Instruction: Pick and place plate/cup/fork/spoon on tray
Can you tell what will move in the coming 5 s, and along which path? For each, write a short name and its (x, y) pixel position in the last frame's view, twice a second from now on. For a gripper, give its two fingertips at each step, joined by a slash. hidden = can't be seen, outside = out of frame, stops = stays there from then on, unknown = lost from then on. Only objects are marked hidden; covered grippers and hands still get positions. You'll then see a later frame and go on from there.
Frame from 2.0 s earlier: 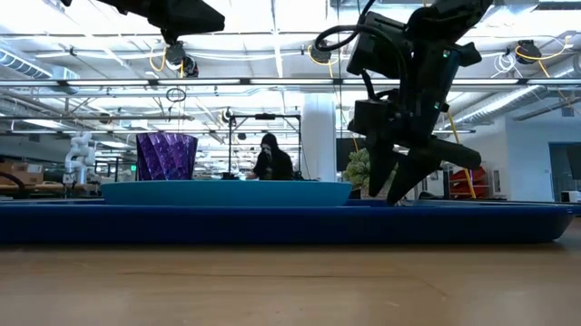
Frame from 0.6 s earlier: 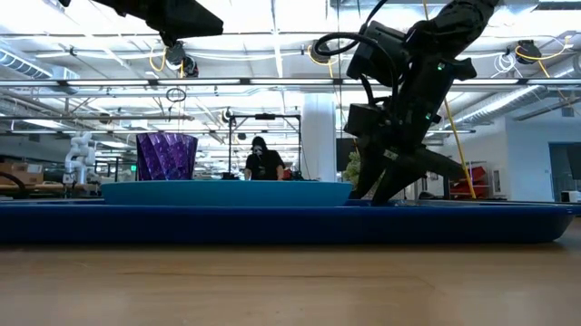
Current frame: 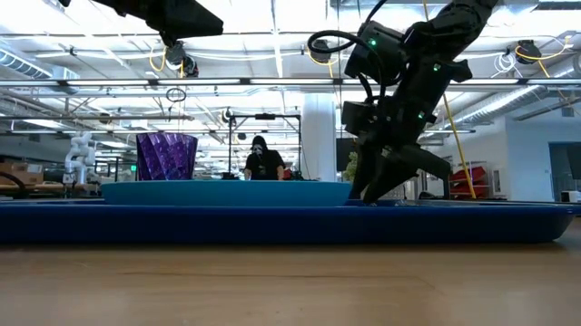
dark blue tray: (283, 222) (283, 222) (283, 222) (283, 222) (277, 222) stops
turquoise plate: (226, 198) (226, 198) (226, 198) (226, 198) (218, 198) (214, 198) stops
robot's right gripper: (362, 202)/(353, 193) (367, 207)/(359, 199) (375, 191)/(368, 183) (409, 196)/(397, 188) (420, 220)/(405, 210) (408, 217)/(394, 208) (415, 219)/(402, 211) (408, 207)/(395, 199) (400, 206)/(388, 198) (394, 211)/(383, 202) (390, 209)/(380, 200)

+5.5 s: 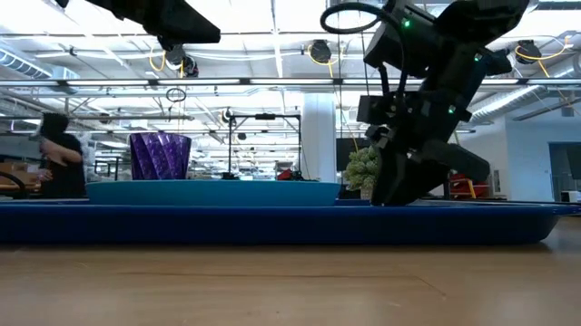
metal fork: (379, 205) (376, 205) (375, 205) (370, 205) (367, 205) hidden hidden (361, 205) stops
spoon with reddish handle: hidden (399, 204) (399, 204) (398, 204) (398, 204) (415, 196) (415, 193) (412, 194) (405, 198) (399, 202) (396, 204)
robot's left gripper: (221, 39)/(221, 34) (221, 39)/(220, 34) (221, 39)/(220, 34) (220, 40)/(219, 35) (220, 40)/(219, 35) (220, 40)/(219, 35) (220, 40)/(219, 36) (220, 40)/(219, 36) (220, 40)/(220, 36) outside outside
robot's right gripper: (382, 213)/(373, 204) (370, 201)/(362, 191) (372, 202)/(365, 193) (370, 207)/(364, 198) (367, 206)/(362, 197) (364, 215)/(359, 206) (364, 215)/(360, 207) (369, 213)/(367, 205) (353, 168)/(353, 166) (364, 155)/(376, 165) (354, 176)/(370, 187)

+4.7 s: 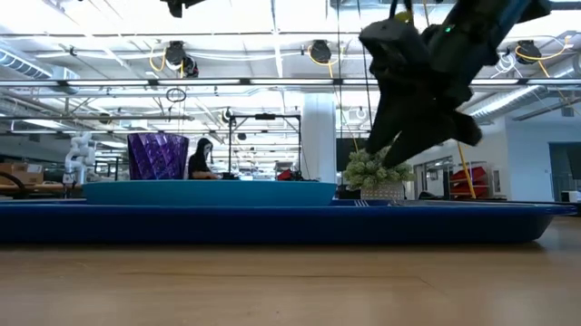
dark blue tray: (271, 223) (271, 223) (271, 223) (271, 223) (271, 223) (271, 223) (271, 223) (271, 223) (268, 223) (257, 224) (257, 224)
turquoise plate: (210, 198) (210, 198) (210, 198) (210, 198) (210, 198) (210, 198) (210, 198) (210, 198) (207, 198) (194, 198) (192, 198)
robot's right gripper: (367, 153)/(381, 165) (335, 172)/(350, 180) (373, 165)/(392, 173) (387, 136)/(405, 140) (377, 188)/(392, 191) (388, 187)/(401, 187) (399, 209)/(412, 207) (388, 208)/(402, 208) (399, 223)/(413, 222) (389, 219)/(405, 220) (380, 194)/(396, 197)

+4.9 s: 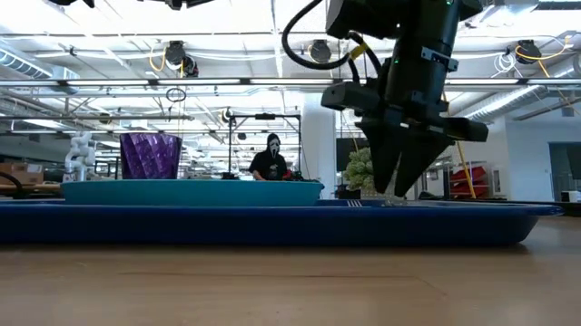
dark blue tray: (257, 224) (257, 224) (257, 224) (257, 224) (257, 224) (257, 224) (257, 224) (254, 224) (247, 224) (243, 224) (242, 224)
turquoise plate: (192, 198) (192, 198) (192, 198) (192, 198) (192, 198) (192, 198) (192, 198) (189, 198) (182, 198) (178, 198) (177, 198)
robot's right gripper: (382, 194)/(397, 196) (385, 200)/(401, 202) (385, 211)/(401, 215) (383, 210)/(400, 214) (381, 210)/(397, 215) (387, 208)/(403, 212) (384, 209)/(400, 213) (384, 214)/(400, 219) (372, 214)/(388, 220) (358, 208)/(374, 215) (365, 210)/(380, 216)

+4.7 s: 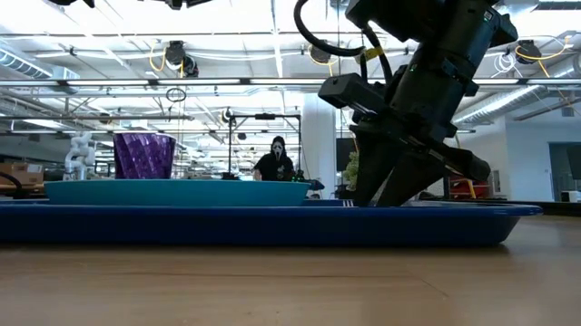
turquoise plate: (177, 198) (177, 198) (177, 198) (177, 198) (177, 198) (177, 198) (184, 198) (203, 198) stops
robot's left gripper: outside outside (232, 4)/(233, 3) (225, 68)/(222, 67) (146, 111)/(135, 110) (55, 170)/(40, 171) (79, 196)/(65, 199) (97, 196)/(84, 199) (71, 177)/(58, 179) outside outside
robot's right gripper: (358, 208)/(374, 215) (371, 187)/(385, 192) (369, 116)/(377, 118) (403, 120)/(410, 122) (398, 79)/(403, 83) (388, 62)/(393, 68) (384, 54)/(389, 60) (384, 54)/(389, 60) (390, 67)/(395, 71) stops

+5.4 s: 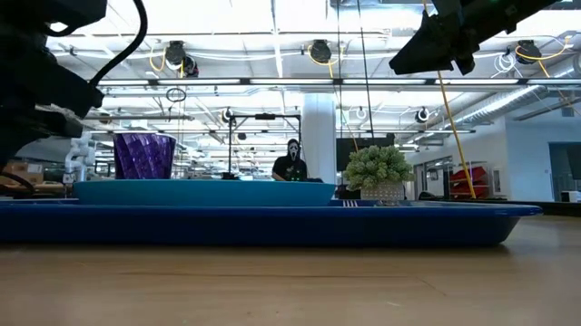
dark blue tray: (242, 224) (242, 224) (248, 223) (257, 223) (265, 223) (268, 223) (272, 223) stops
turquoise plate: (204, 198) (204, 198) (210, 198) (219, 198) (228, 198) (231, 198) (235, 198) stops
purple textured cup: (144, 168) (144, 168) (146, 168) (149, 168) (151, 168) (154, 168) (157, 168) stops
metal fork: (350, 205) (350, 205) (352, 205) (357, 205) (361, 205) (363, 205) stops
robot's left gripper: outside outside outside outside (9, 213)/outside (29, 211)/(9, 214) (29, 186)/(12, 189) (130, 73)/(126, 70) (133, 21)/(129, 14) (141, 29)/(134, 21) (137, 62)/(132, 56)
robot's right gripper: (391, 63)/(396, 68) (391, 63)/(396, 68) (391, 63)/(396, 68) (391, 63)/(396, 68) (391, 63)/(396, 68) (391, 63)/(396, 68) (391, 58)/(395, 63) (410, 18)/(412, 25) (446, 8)/(444, 17) (465, 22)/(459, 31) (459, 45)/(456, 51)

